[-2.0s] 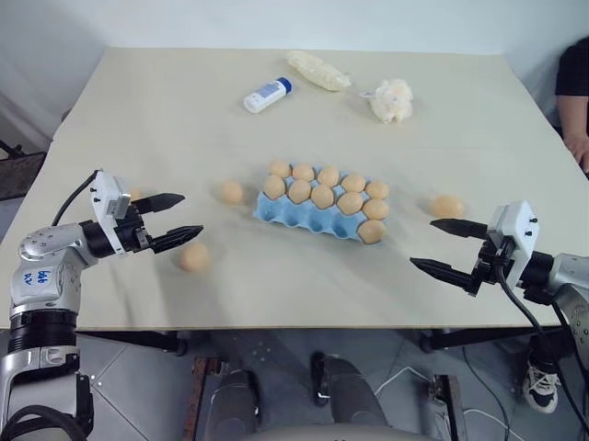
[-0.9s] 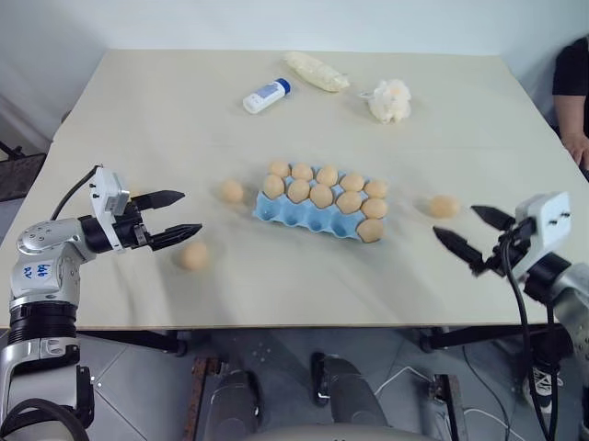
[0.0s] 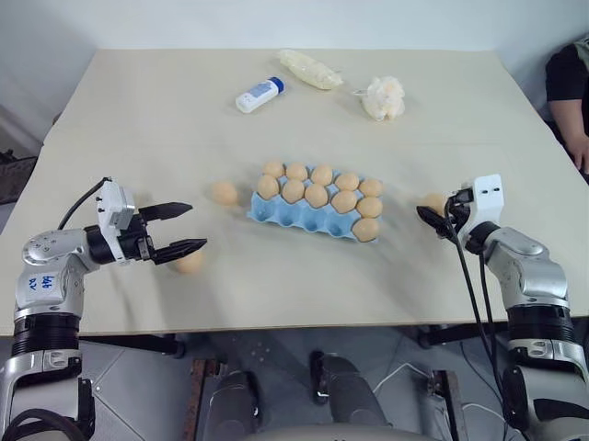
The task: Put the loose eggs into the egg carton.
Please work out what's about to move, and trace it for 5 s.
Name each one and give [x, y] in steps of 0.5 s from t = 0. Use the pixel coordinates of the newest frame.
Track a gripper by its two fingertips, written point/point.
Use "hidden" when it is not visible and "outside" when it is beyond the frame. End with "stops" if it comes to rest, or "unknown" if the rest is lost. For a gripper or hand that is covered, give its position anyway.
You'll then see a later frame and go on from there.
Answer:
brown egg: [434, 205] [418, 182] [336, 213] [342, 220] [342, 220] [342, 218] [347, 220] [347, 220] [348, 220] [354, 222] [354, 222]
brown egg: [188, 260] [187, 260] [191, 258] [190, 259] [190, 260] [191, 257] [197, 256] [196, 258] [185, 225] [218, 162] [293, 168]
brown egg: [120, 200] hidden [123, 198] [120, 200] [118, 201] [121, 199] [125, 198] [125, 198] [127, 196] [134, 195] [134, 195]
brown egg: [224, 193] [223, 193] [227, 192] [225, 193] [225, 194] [226, 192] [231, 192] [231, 193] [233, 193] [239, 192] [239, 192]
left gripper: [193, 207]/[208, 240] [190, 202]/[208, 237] [187, 198]/[206, 232] [185, 197]/[205, 230] [120, 166]/[166, 187] [132, 233]/[180, 241] [143, 235]/[191, 239] [182, 247]/[221, 254] [174, 214]/[204, 221] [210, 148]/[235, 164] [291, 154]/[307, 175]
right gripper: [448, 198]/[417, 207] [431, 176]/[402, 184] [343, 204]/[322, 218] [349, 199]/[324, 226] [369, 207]/[361, 251] [376, 211]/[380, 258] [377, 207]/[383, 255] [375, 210]/[377, 257] [383, 208]/[384, 255] [392, 210]/[387, 255] [403, 216]/[393, 260]

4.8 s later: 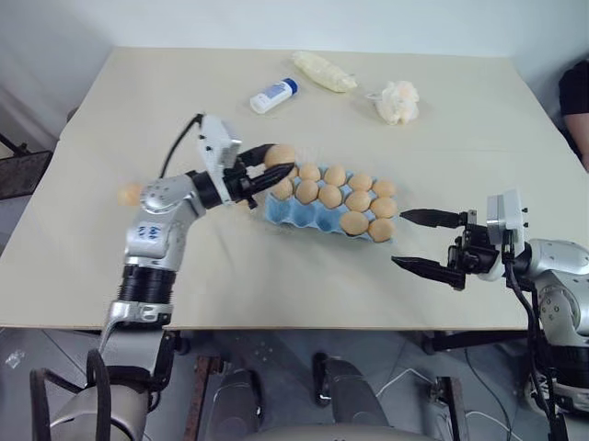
brown egg: [280, 158] [313, 183] [331, 206] [327, 218] [325, 218] [326, 217] [326, 217] [326, 217] [325, 218] [329, 218] [332, 218]
brown egg: [133, 195] [134, 195] [134, 195] [134, 195] [132, 196] [134, 195] [134, 195] [133, 195] [133, 195] [158, 171] [242, 164]
left gripper: [276, 144]/[294, 164] [312, 170]/[326, 192] [335, 182]/[347, 211] [314, 151]/[333, 189] [221, 116]/[257, 146] [127, 186]/[173, 197] [90, 220]/[136, 221] [102, 206]/[141, 206] [115, 193]/[146, 191] [151, 161]/[178, 162] [244, 149]/[264, 160]
right gripper: [399, 214]/[391, 258] [407, 219]/[395, 262] [413, 219]/[397, 261] [413, 213]/[397, 255] [411, 208]/[398, 251] [405, 207]/[394, 249] [402, 208]/[392, 249] [400, 211]/[391, 251] [399, 214]/[389, 254] [401, 213]/[389, 252] [408, 212]/[392, 252]

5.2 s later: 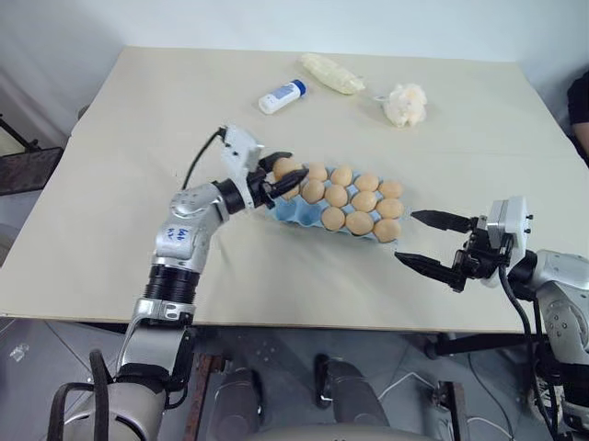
brown egg: [287, 170] [303, 199] [305, 204] [307, 208] stops
brown egg: hidden [244, 190] [245, 190] [246, 190] [247, 190] [244, 191] [244, 191] [243, 191] [244, 177] [271, 189] [276, 199]
left gripper: [293, 153]/[308, 170] [311, 186]/[325, 205] [249, 184]/[272, 200] [187, 181]/[220, 196] [137, 188]/[176, 202] [167, 181]/[201, 198] [217, 171]/[243, 192] [236, 179]/[259, 198] [238, 167]/[260, 183] [269, 176]/[284, 199] [267, 165]/[285, 190]
right gripper: [410, 213]/[394, 254] [417, 214]/[399, 254] [417, 210]/[400, 250] [418, 206]/[401, 247] [418, 202]/[402, 244] [416, 200]/[401, 241] [417, 203]/[401, 244] [421, 209]/[403, 248] stops

